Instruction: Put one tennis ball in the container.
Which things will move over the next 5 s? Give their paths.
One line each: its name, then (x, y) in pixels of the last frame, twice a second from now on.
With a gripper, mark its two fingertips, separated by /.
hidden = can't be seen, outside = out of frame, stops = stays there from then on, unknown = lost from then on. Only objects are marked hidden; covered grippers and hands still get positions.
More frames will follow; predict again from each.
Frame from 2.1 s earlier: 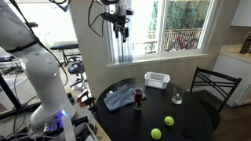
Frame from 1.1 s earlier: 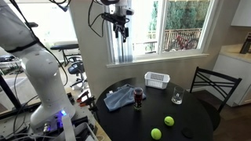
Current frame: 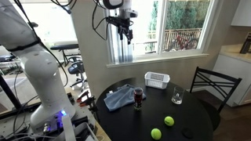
gripper: (129, 44)/(122, 40) (128, 45)/(121, 41) (133, 55)/(127, 48) (144, 69)/(139, 62) (163, 86)/(157, 79) (167, 89)/(160, 82) (167, 89)/(160, 82) (168, 89)/(161, 82) (174, 93)/(168, 86) (179, 101)/(175, 94) (183, 103)/(179, 96)

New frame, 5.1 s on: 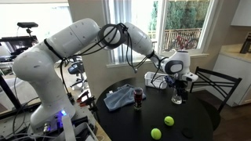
gripper: (183, 103)/(179, 96) (180, 110)/(176, 103) (180, 115)/(176, 108) (183, 113)/(179, 106) (182, 114)/(178, 106) (173, 119)/(169, 110) (168, 125)/(165, 116) (169, 125)/(165, 116) (173, 127)/(168, 119) (175, 126)/(171, 118) (176, 127)/(172, 118)

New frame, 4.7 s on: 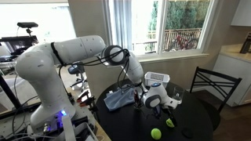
yellow-green tennis ball: (171, 123) (171, 123) (171, 123) (171, 119) (171, 114) (168, 104) (170, 95) (163, 90) (153, 89) (145, 87) (139, 87)
gripper: (176, 126)/(171, 117) (176, 127)/(172, 118) (174, 125)/(171, 116) (174, 125)/(172, 118) (174, 117)/(172, 111) (170, 106)/(168, 100) (173, 98)/(171, 92) (167, 91)/(164, 86) (155, 90)/(153, 86) (149, 87)/(146, 83) (141, 88)/(138, 84)

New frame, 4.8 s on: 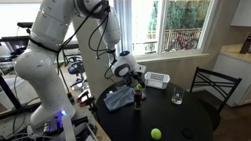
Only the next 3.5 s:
yellow-green tennis ball: (140, 86) (138, 88) (136, 88) (138, 89) (138, 93) (138, 96) (138, 99) (138, 101)
gripper: (144, 87)/(141, 83) (139, 90)/(137, 86) (139, 89)/(136, 85) (142, 87)/(138, 83) (143, 90)/(138, 84) (144, 92)/(139, 86) (146, 91)/(140, 85) unknown

